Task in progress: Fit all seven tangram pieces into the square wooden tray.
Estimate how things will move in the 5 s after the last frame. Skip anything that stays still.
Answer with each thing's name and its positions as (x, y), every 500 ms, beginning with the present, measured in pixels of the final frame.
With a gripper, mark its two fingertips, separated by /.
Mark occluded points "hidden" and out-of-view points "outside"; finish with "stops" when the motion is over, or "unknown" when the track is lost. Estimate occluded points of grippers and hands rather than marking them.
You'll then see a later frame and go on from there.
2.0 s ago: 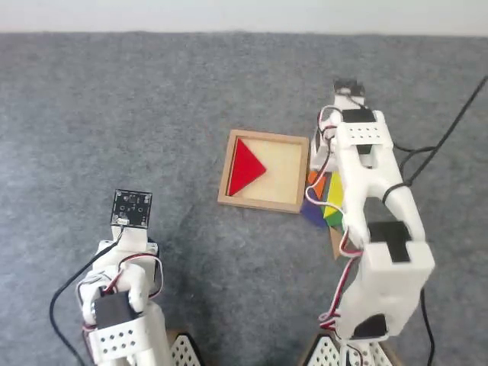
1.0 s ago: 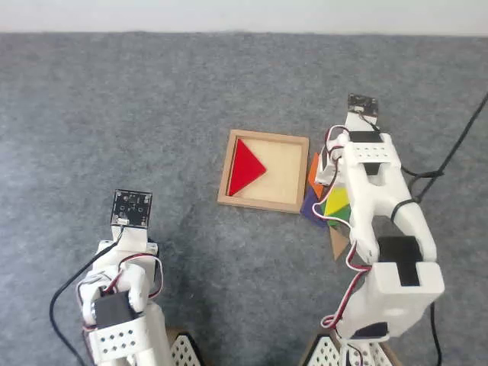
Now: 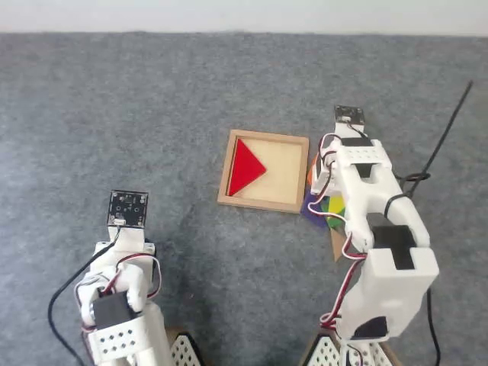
large yellow triangle: (341, 194) (341, 193) (341, 192) (341, 188) (321, 171) (282, 159) (262, 161) (262, 166) (263, 164) (263, 163) (267, 161)
right gripper: (330, 185)/(357, 187) (331, 185)/(356, 185) (332, 184)/(355, 183) (332, 179)/(355, 180) (314, 161)/(334, 165) (272, 151)/(292, 159) (253, 151)/(273, 163) (255, 158)/(271, 164) (258, 164)/(265, 158) (261, 170)/(260, 151) (265, 171)/(262, 149)

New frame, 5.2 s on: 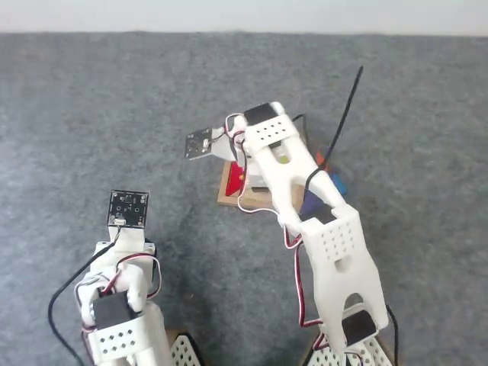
square wooden tray: (264, 171) (266, 168) (270, 166) (272, 165) (272, 165) (272, 165) (272, 165) (272, 165) (267, 168) (259, 174) (247, 193)
large red triangle: (243, 168) (246, 162) (250, 155) (251, 153) (251, 153) (251, 153) (251, 153) (251, 153) (245, 157) (236, 167) (223, 195)
large yellow triangle: (268, 160) (276, 157) (282, 151) (286, 148) (285, 146) (283, 146) (282, 146) (282, 146) (275, 148) (263, 153) (242, 169)
right gripper: (267, 171)/(263, 149) (271, 166)/(276, 146) (275, 160)/(284, 140) (278, 152)/(289, 133) (282, 149)/(291, 134) (289, 151)/(296, 139) (297, 154)/(303, 145) (305, 157)/(311, 151) (306, 154)/(312, 149) (302, 152)/(307, 146) (284, 157)/(287, 150)

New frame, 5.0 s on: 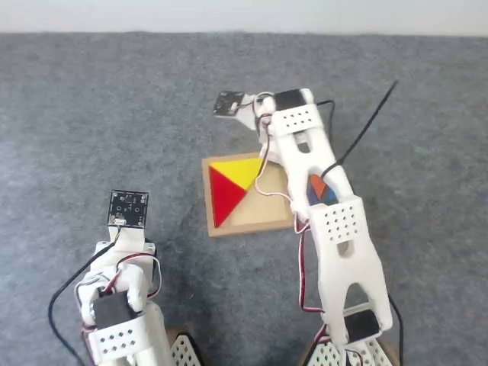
right gripper: (284, 157)/(287, 150) (275, 151)/(279, 144) (268, 161)/(272, 154) (254, 186)/(258, 179) (236, 196)/(240, 190) (252, 188)/(258, 183) (292, 184)/(301, 179) (301, 187)/(316, 183) (311, 194)/(330, 187) (305, 206)/(327, 197) (302, 215)/(326, 204)

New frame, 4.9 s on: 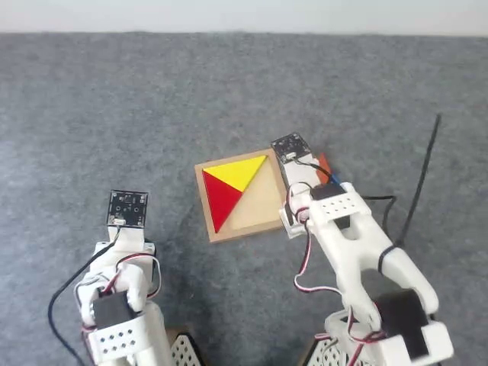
purple triangle: hidden hidden hidden hidden hidden hidden (323, 185) (300, 185) (266, 199) (264, 204) (266, 203)
right gripper: (300, 216)/(324, 204) (308, 211)/(332, 202) (312, 208)/(335, 199) (308, 208)/(330, 199) (303, 212)/(321, 201) (308, 207)/(326, 196) (315, 196)/(333, 190) (294, 194)/(313, 189) (260, 206)/(279, 202) (261, 209)/(281, 205) (264, 205)/(282, 200)

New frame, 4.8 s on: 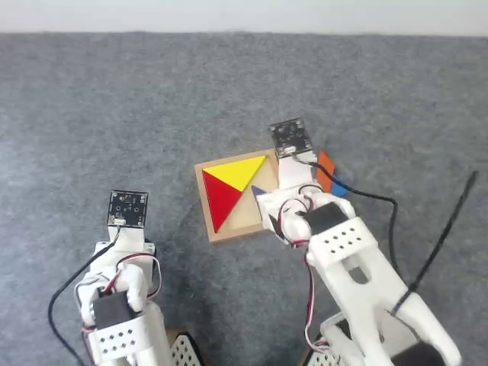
purple triangle: (266, 203) (266, 203) (266, 204) (266, 205) (266, 205) (266, 206) (264, 208) (271, 208) (272, 209) (275, 209) (277, 209)
right gripper: (267, 207)/(287, 203) (261, 203)/(274, 195) (254, 194)/(263, 189) (258, 190)/(265, 185) (271, 185)/(279, 181) (265, 185)/(272, 182) (257, 194)/(264, 191) (265, 195)/(272, 191) (262, 200)/(268, 196) (284, 208)/(293, 204) (307, 217)/(318, 212)

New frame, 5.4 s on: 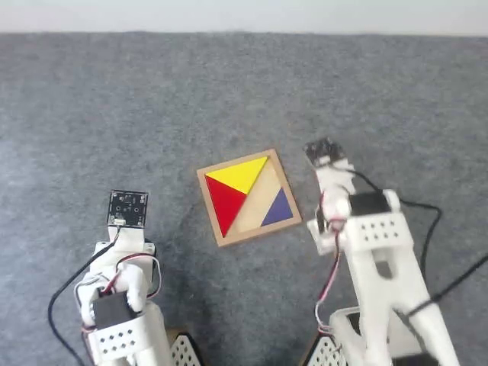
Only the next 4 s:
right gripper: (325, 223)/(338, 218) (326, 249)/(345, 240) (330, 247)/(349, 237) (332, 244)/(349, 235) (333, 241)/(349, 232) (323, 215)/(337, 205) (293, 207)/(302, 195) (253, 217)/(255, 200) (249, 217)/(248, 199)

